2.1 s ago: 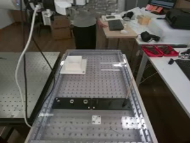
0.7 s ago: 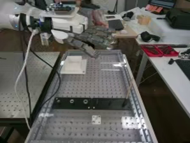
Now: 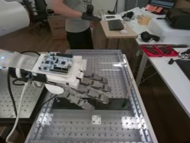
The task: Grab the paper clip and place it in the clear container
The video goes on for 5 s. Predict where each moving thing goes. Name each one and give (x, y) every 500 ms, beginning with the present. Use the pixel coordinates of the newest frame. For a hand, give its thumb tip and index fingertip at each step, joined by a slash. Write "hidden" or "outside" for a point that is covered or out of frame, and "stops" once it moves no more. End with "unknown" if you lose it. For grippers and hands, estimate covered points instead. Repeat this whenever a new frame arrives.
white and grey robot hand: (94, 109)/(108, 102) (100, 120)/(114, 110) (112, 131)/(124, 120) (117, 133)/(129, 122) (119, 134)/(129, 122) (121, 136)/(130, 124) (121, 137)/(131, 124) (122, 138)/(130, 125) (122, 139)/(130, 127) (122, 140)/(130, 128) (122, 136)/(130, 124)
black-gloved human hand (left in image): (97, 18)/(101, 20) (99, 21)/(104, 23) (102, 26)/(107, 27) (103, 27)/(108, 29) (104, 29)/(108, 30) (104, 30)/(108, 32) (104, 31)/(109, 32) (104, 31)/(109, 33) (104, 32)/(109, 33) (104, 32)/(109, 34) (104, 30)/(108, 32)

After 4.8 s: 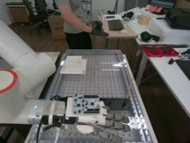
white and grey robot hand: (122, 141)/(130, 129) (121, 129)/(130, 116) (121, 117)/(130, 103) (119, 95)/(128, 81) (118, 65)/(125, 54) (118, 44)/(123, 34) (120, 54)/(126, 47) (122, 65)/(128, 59) (122, 68)/(128, 63) (121, 54)/(129, 48) (116, 26)/(125, 20)
black-gloved human hand (left in image): (104, 33)/(109, 35) (103, 26)/(107, 27) (102, 18)/(106, 20) (101, 13)/(106, 14) (102, 9)/(106, 10) (102, 6)/(107, 7) (103, 11)/(108, 12) (105, 15)/(109, 17) (105, 17)/(109, 18) outside outside
bare human hand (right in image): outside outside (93, 29)/(94, 27) outside outside outside outside (99, 29)/(100, 27) (101, 29)/(103, 27) (108, 26)/(112, 25) (110, 25)/(116, 24)

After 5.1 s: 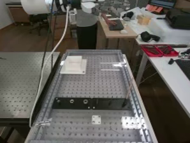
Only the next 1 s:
white and grey robot hand: (114, 18)/(124, 12) (116, 9)/(124, 1) (115, 9)/(122, 1)

